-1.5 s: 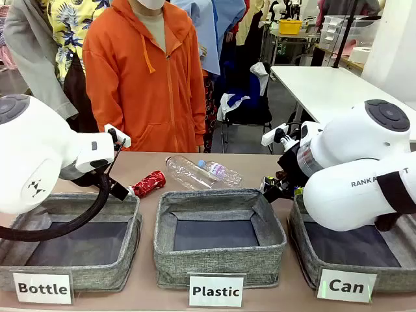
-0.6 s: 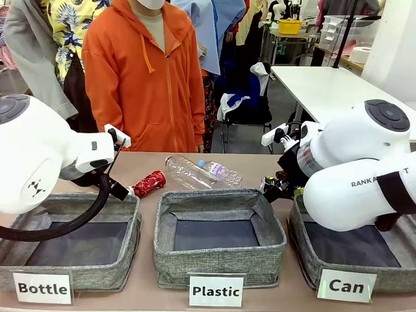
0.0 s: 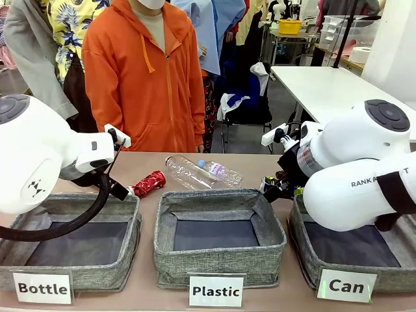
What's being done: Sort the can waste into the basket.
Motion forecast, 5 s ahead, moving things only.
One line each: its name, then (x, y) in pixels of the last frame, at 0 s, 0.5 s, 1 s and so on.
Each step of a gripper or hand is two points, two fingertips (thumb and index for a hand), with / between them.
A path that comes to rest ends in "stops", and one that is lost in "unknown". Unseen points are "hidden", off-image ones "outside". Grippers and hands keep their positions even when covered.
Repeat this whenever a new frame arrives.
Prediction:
large clear plastic bottle: (193, 175) (193, 175) (193, 175) (193, 175) (193, 175) (193, 175) (193, 175) (198, 167) (211, 208) (211, 223) (211, 229)
hand on the left: outside outside outside outside outside (187, 131)/(181, 137) (191, 159)/(185, 168) (188, 144)/(187, 157) (205, 168)/(205, 184) (199, 157)/(197, 170) (182, 114)/(187, 119)
robot's left gripper: (124, 198)/(102, 183) (138, 176)/(114, 162) (82, 147)/(72, 140) outside outside outside outside (93, 150)/(81, 147) (50, 144)/(47, 144) outside outside
robot's right gripper: (287, 182)/(265, 198) (297, 152)/(275, 169) (342, 137)/(323, 143) (412, 157)/outside (415, 170)/outside outside stops

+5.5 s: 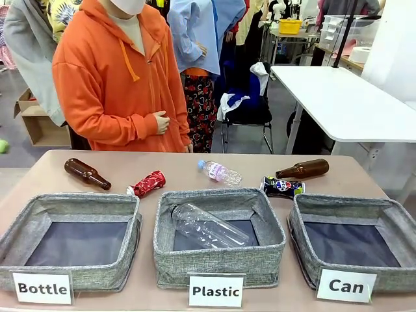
brown glass bottle: (86, 174) (86, 174) (86, 174) (86, 178) (86, 200) (87, 223) (88, 237) stops
hand on the left: (166, 112)/(170, 120) (166, 114)/(171, 122) (143, 128)/(145, 134) (80, 170)/(70, 176) (85, 189)/(70, 201) (89, 208)/(70, 226) (90, 220)/(72, 240) (170, 122)/(176, 129) (164, 116)/(166, 121) (165, 117)/(170, 122) (171, 119)/(176, 125)
hand on the right: (187, 151)/(191, 155) (188, 152)/(194, 155) (191, 153)/(196, 155) (195, 153)/(199, 155) (194, 152)/(198, 155) (192, 151)/(196, 154) (191, 150)/(195, 154) (189, 151)/(194, 155) (187, 151)/(192, 155) (193, 151)/(198, 154) (202, 152)/(210, 155)
robot's left gripper: outside/(6, 150) (113, 180)/(107, 167) (131, 176)/(120, 162) (86, 157)/(88, 144) outside outside outside outside (62, 137)/(50, 138) (130, 162)/(115, 154) (148, 184)/(136, 172)

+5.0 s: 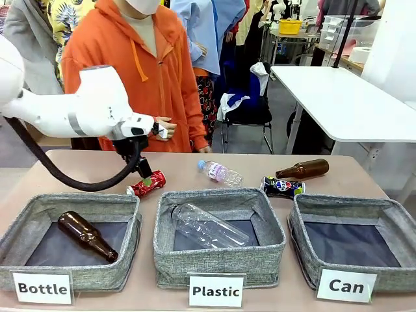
brown glass bottle: (86, 235) (86, 235) (86, 235) (86, 235) (86, 235) (87, 235) (88, 234) (90, 233) (91, 229) stops
brown glass bottle: (305, 169) (305, 169) (305, 171) (295, 146) (231, 130) (172, 150) (118, 194) (64, 239) (71, 244) stops
crushed red can: (147, 185) (147, 185) (146, 183) (143, 171) (105, 155) hidden hidden hidden hidden (23, 109) (220, 166)
hand on the left: (171, 119)/(176, 125) (187, 118)/(192, 126) (189, 120)/(194, 129) (192, 120)/(197, 129) (200, 118)/(203, 124) (170, 140)/(168, 145) (116, 176)/(106, 183) (61, 213)/(43, 221) (100, 169)/(93, 184) (161, 116)/(164, 122) (161, 116)/(164, 122)
hand on the right: (202, 152)/(210, 155) (272, 151)/(287, 153) (315, 174)/(326, 172) (287, 153)/(307, 160) (224, 126)/(235, 139) outside outside outside (188, 150)/(190, 154) (185, 150)/(188, 154) outside
robot's left gripper: (148, 184)/(136, 172) (154, 193)/(143, 179) (153, 189)/(150, 184) (151, 181)/(148, 177) (127, 155)/(126, 151) (62, 186)/(66, 180) (2, 162)/(13, 156) outside outside (43, 125)/(50, 121) (231, 183)/(233, 178)

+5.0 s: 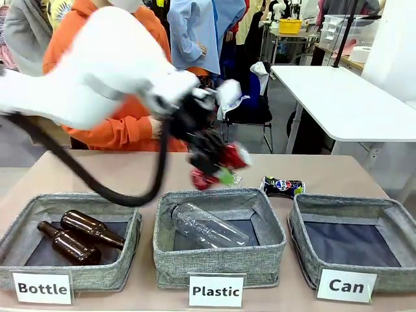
small plastic bottle with blue cap: (220, 173) (220, 173) (220, 173) (220, 173) (220, 173) (201, 152) (211, 154) (223, 178) (230, 211) (233, 224) (233, 224)
crushed red can: (220, 166) (318, 181) (338, 193) (352, 212) (360, 248) (362, 257) stops
hand on the left: (161, 116)/(164, 122) outside outside (211, 158)/(202, 177) (211, 161)/(206, 178) (199, 153)/(198, 164) (205, 150)/(206, 166) outside outside outside (163, 120)/(167, 127)
robot's left gripper: (231, 183)/(233, 178) (331, 198)/(331, 192) (355, 211)/(355, 205) (355, 213)/(355, 192) (355, 214)/(355, 189) (354, 212)/(351, 188) (347, 199)/(339, 178) (345, 205)/(337, 186) (348, 210)/(340, 191) (312, 178)/(302, 164) (185, 145)/(183, 147)
robot's right gripper: outside outside outside outside outside outside outside outside outside outside (398, 197)/outside

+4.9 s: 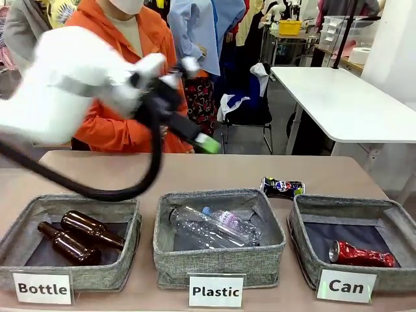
hand on the left: (163, 120)/(166, 128) (163, 117)/(167, 124) (172, 116)/(176, 123) (180, 115)/(184, 122) stops
robot's left gripper: (213, 149)/(208, 148) (87, 162)/(94, 170) (2, 149)/(24, 160) (18, 150)/(37, 161) stops
robot's right gripper: outside (341, 189)/(365, 168) (341, 179)/(350, 157) (337, 183)/(350, 160) (337, 183)/(350, 160) (323, 176)/(324, 161) (294, 156)/(286, 167) (292, 157)/(285, 176) (283, 157)/(284, 178) (279, 167)/(282, 186) (278, 180)/(279, 197)

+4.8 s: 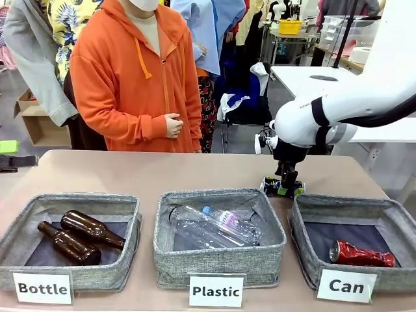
crushed red can: (362, 256) (362, 256) (362, 256) (362, 256) (362, 256) (362, 256) (362, 256) (363, 257) (364, 259) (366, 262) (367, 263)
black Pepsi can: (283, 188) (283, 188) (285, 183) (291, 170) (298, 157) (339, 179) (365, 214) (362, 219) (345, 222) (328, 225) (324, 226)
robot's right gripper: (278, 176)/(280, 193) (276, 185)/(276, 197) (275, 189)/(275, 195) (277, 188)/(277, 190) (288, 172)/(288, 172) (329, 197)/(329, 197) (355, 229)/(362, 239) (353, 223)/(366, 241) (352, 218)/(369, 243) (325, 205)/(329, 220) (303, 170)/(306, 157)

